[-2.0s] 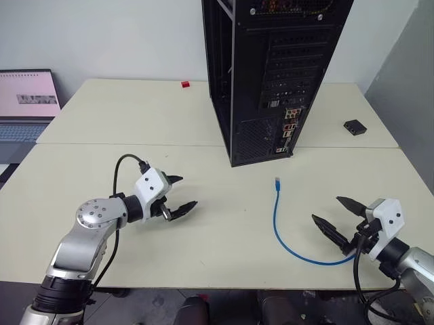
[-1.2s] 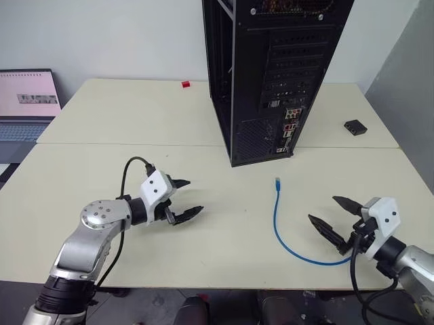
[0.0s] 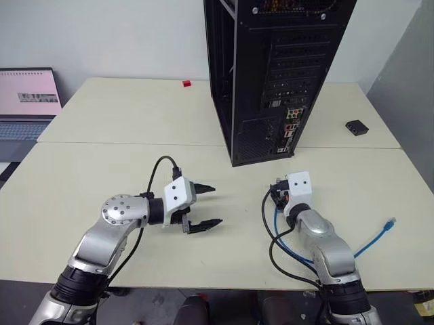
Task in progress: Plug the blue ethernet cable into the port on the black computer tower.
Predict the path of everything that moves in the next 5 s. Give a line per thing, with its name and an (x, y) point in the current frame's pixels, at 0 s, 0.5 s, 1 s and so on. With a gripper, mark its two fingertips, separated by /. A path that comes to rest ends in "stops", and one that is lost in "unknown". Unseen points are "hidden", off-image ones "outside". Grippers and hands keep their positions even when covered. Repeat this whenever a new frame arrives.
blue ethernet cable: (311, 261) (314, 262) (314, 265) (311, 268) (309, 267) (307, 267) (311, 270) (321, 256) (321, 254) stops
left gripper: (216, 190)/(223, 220) (218, 186)/(225, 216) (221, 181)/(226, 212) (235, 182)/(235, 215) (239, 194)/(237, 211) (240, 202)/(239, 207) (248, 204)/(247, 212) (255, 186)/(251, 196) (254, 184)/(249, 195) (253, 182)/(250, 195) (252, 178)/(254, 195)
right gripper: (282, 183)/(272, 185) (278, 183)/(273, 185) (268, 185)/(264, 190) (248, 198)/(245, 204) (241, 200)/(239, 207) (240, 202)/(239, 208) (266, 181)/(256, 210) (263, 186)/(254, 204) (255, 187)/(249, 198) (254, 188)/(250, 194) (260, 182)/(256, 187)

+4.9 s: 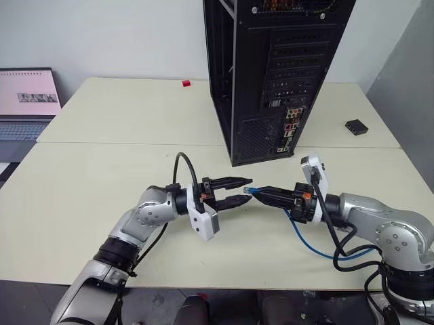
blue ethernet cable: (321, 254) (327, 238) (333, 228) (332, 228) (331, 227) (328, 224) (325, 221) (323, 220) (322, 218) stops
left gripper: (253, 180)/(252, 196) (247, 168)/(258, 187) (244, 157)/(264, 179) (247, 153)/(267, 176) (247, 155)/(266, 177) (246, 156)/(265, 179) (246, 156)/(266, 178) (246, 156)/(266, 178) (246, 156)/(265, 178) (246, 156)/(265, 178) (242, 156)/(261, 178)
right gripper: (256, 188)/(252, 194) (276, 159)/(272, 163) (294, 136)/(289, 139) (297, 133)/(292, 135) (296, 131)/(290, 133) (292, 131)/(287, 133) (289, 130)/(283, 132) (287, 128)/(282, 130) (286, 127)/(280, 129) (282, 125)/(277, 127) (290, 128)/(279, 133)

